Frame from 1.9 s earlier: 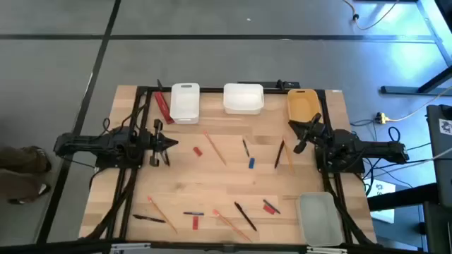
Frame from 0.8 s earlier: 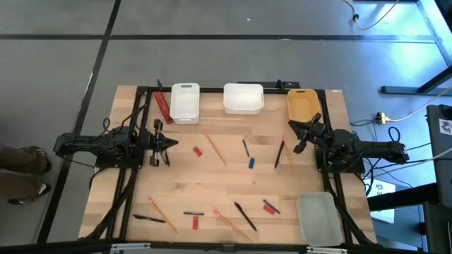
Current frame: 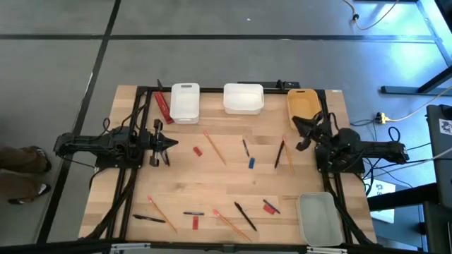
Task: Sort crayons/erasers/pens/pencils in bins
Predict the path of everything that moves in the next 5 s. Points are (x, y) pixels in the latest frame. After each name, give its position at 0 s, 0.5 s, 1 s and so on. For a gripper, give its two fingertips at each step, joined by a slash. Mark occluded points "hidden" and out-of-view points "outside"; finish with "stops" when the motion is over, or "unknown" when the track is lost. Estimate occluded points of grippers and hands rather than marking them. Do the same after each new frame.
robot's left gripper: (178, 143)/(178, 143) (178, 143)/(178, 143) (170, 127)/(170, 127) (179, 115)/(179, 115) (191, 115)/(191, 115) (195, 113)/(195, 113) (195, 113)/(195, 113) (195, 113)/(195, 113) (199, 116)/(199, 116) (206, 117)/(206, 117) (211, 118)/(211, 118)
robot's right gripper: (293, 117)/(294, 116) (305, 109)/(305, 109) (309, 97)/(309, 97) (304, 103)/(304, 103) (298, 122)/(298, 122) (293, 137)/(294, 137) (286, 142)/(289, 140) (284, 137)/(289, 135) (280, 135)/(286, 132) (281, 133)/(286, 130) (284, 139)/(290, 136)

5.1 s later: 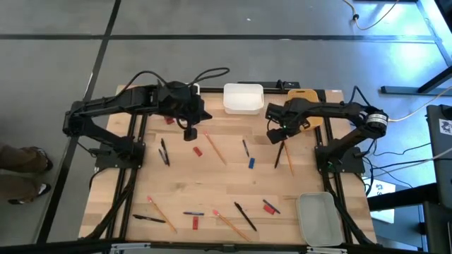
orange pencil with pink eraser tip: (289, 155) (289, 155) (289, 155) (289, 155) (289, 155) (291, 154) (290, 151) (290, 139) (293, 118) (295, 106) (298, 107)
robot's left gripper: (211, 118)/(211, 118) (212, 118)/(212, 118) (211, 117)/(211, 117) (211, 117)/(211, 117) (211, 117)/(211, 117) (211, 117)/(211, 117) (211, 117)/(211, 117) (211, 117)/(211, 117) (211, 117)/(211, 117) (213, 105)/(213, 105) (216, 102)/(216, 102)
robot's right gripper: (283, 139)/(288, 137) (281, 136)/(286, 134) (281, 138)/(286, 137) (282, 139)/(288, 138) (282, 139)/(286, 138) (283, 139)/(284, 138) (282, 137)/(283, 137) (281, 133)/(282, 132) (279, 106)/(280, 106) (295, 87)/(298, 87) (300, 86)/(302, 86)

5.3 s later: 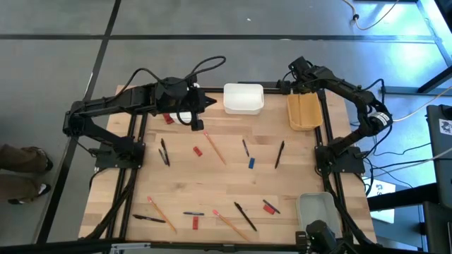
robot's left gripper: (216, 102)/(216, 102) (216, 102)/(216, 102) (216, 102)/(216, 102) (216, 102)/(216, 102) (217, 103)/(217, 103) (216, 104)/(216, 104) (198, 118)/(198, 118) (197, 128)/(197, 128) (196, 129)/(197, 132) (196, 130)/(197, 135) (196, 131)/(197, 136)
robot's right gripper: (297, 90)/(299, 90) (297, 93)/(299, 93) (296, 93)/(301, 93) (296, 80)/(303, 80) (279, 96)/(283, 91) (270, 124)/(271, 118) (263, 147)/(267, 143) (265, 153)/(270, 150) (265, 151)/(269, 148) (256, 149)/(257, 143) (253, 149)/(254, 142)

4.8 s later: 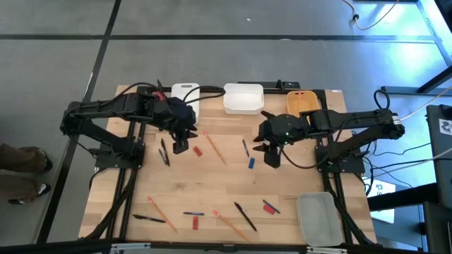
robot's left gripper: (196, 131)/(197, 137) (197, 131)/(197, 136) (197, 133)/(198, 145) (199, 143)/(197, 154) (200, 149)/(197, 159) (200, 146)/(197, 155) (202, 148)/(198, 156) (200, 152)/(197, 157) (199, 154)/(198, 156) (202, 150)/(202, 152) (206, 125)/(206, 128)
robot's right gripper: (253, 149)/(254, 142) (253, 149)/(254, 142) (253, 149)/(254, 142) (253, 149)/(254, 142) (253, 149)/(254, 141) (252, 149)/(252, 141) (251, 149)/(251, 141) (251, 149)/(251, 141) (251, 149)/(251, 141) (250, 146)/(251, 138) (250, 134)/(252, 126)

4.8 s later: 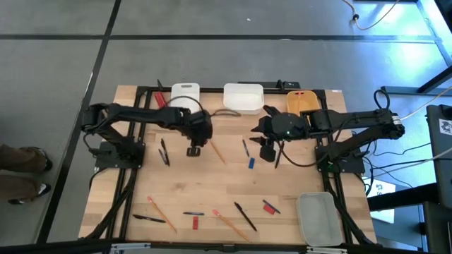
robot's left gripper: (206, 140)/(206, 142) (201, 105)/(202, 107) (188, 90)/(189, 92) (190, 96)/(191, 97) (191, 100)/(193, 101) (192, 99)/(194, 100) (193, 101)/(195, 102) (191, 100)/(196, 102) (191, 98)/(195, 101) (191, 110)/(194, 115) (184, 110)/(188, 115)
robot's right gripper: (250, 138)/(251, 131) (249, 134)/(251, 126) (241, 132)/(241, 124) (241, 120)/(242, 112) (232, 124)/(233, 116) (231, 125)/(231, 117) (230, 124)/(230, 117) (230, 124)/(230, 117) (230, 124)/(230, 117) (225, 122)/(227, 115) (216, 116)/(219, 109)

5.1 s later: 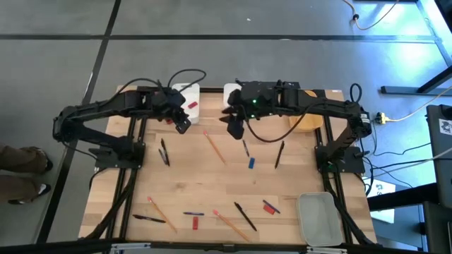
dark grey crayon: (246, 147) (246, 147) (246, 147) (246, 147) (246, 147) (246, 148) (247, 148) (247, 148) (249, 147) (247, 145) (242, 123)
robot's left gripper: (184, 111)/(188, 116) (187, 112)/(191, 118) (195, 131)/(196, 139) stops
robot's right gripper: (221, 119)/(224, 113) (240, 135)/(244, 131) (242, 142)/(246, 139) (244, 147)/(247, 144) (243, 145)/(247, 142) (243, 145)/(246, 142) (243, 146)/(247, 143) (245, 148)/(248, 145) (246, 146)/(247, 146) (243, 143)/(243, 142) (235, 127)/(236, 126)

